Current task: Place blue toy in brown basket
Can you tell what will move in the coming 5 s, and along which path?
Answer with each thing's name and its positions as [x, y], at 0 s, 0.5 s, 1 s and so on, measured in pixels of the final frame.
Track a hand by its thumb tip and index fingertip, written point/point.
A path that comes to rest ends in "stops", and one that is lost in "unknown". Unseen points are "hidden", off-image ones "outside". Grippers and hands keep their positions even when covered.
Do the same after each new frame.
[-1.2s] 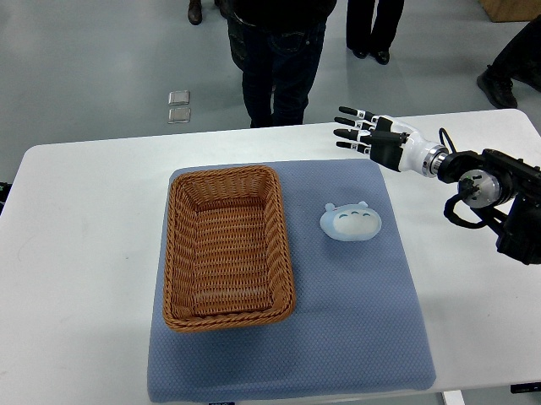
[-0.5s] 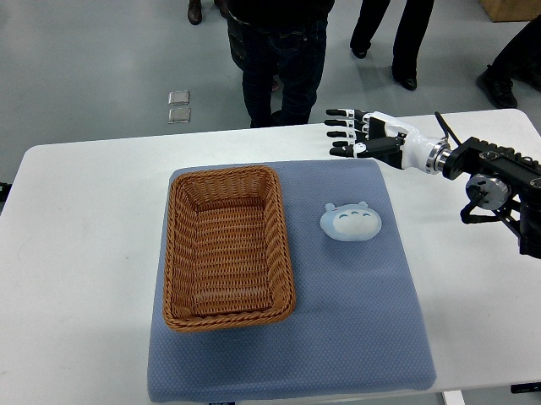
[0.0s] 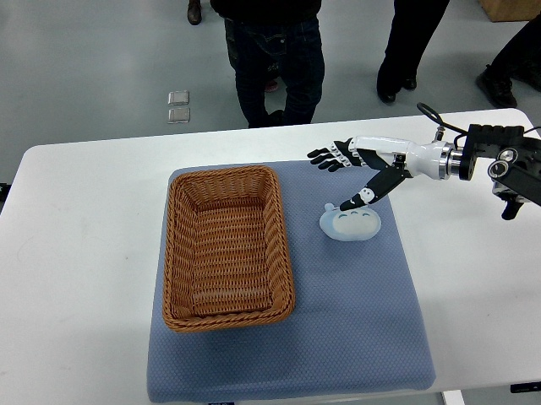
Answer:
light blue plush toy: [351, 223] [351, 223] [351, 223] [354, 222] [357, 221] [341, 195] [263, 203] [225, 217] [208, 231] [211, 247] [210, 247]
white and black robot hand: [341, 208]/[308, 155] [349, 230]/[311, 181] [356, 251]/[315, 205] [353, 241]/[325, 207] [350, 231]/[335, 208] [335, 204]/[322, 178] [257, 212]/[242, 184] [225, 230]/[202, 190] [216, 248]/[181, 192] [250, 212]/[226, 162] [302, 154]/[297, 117]

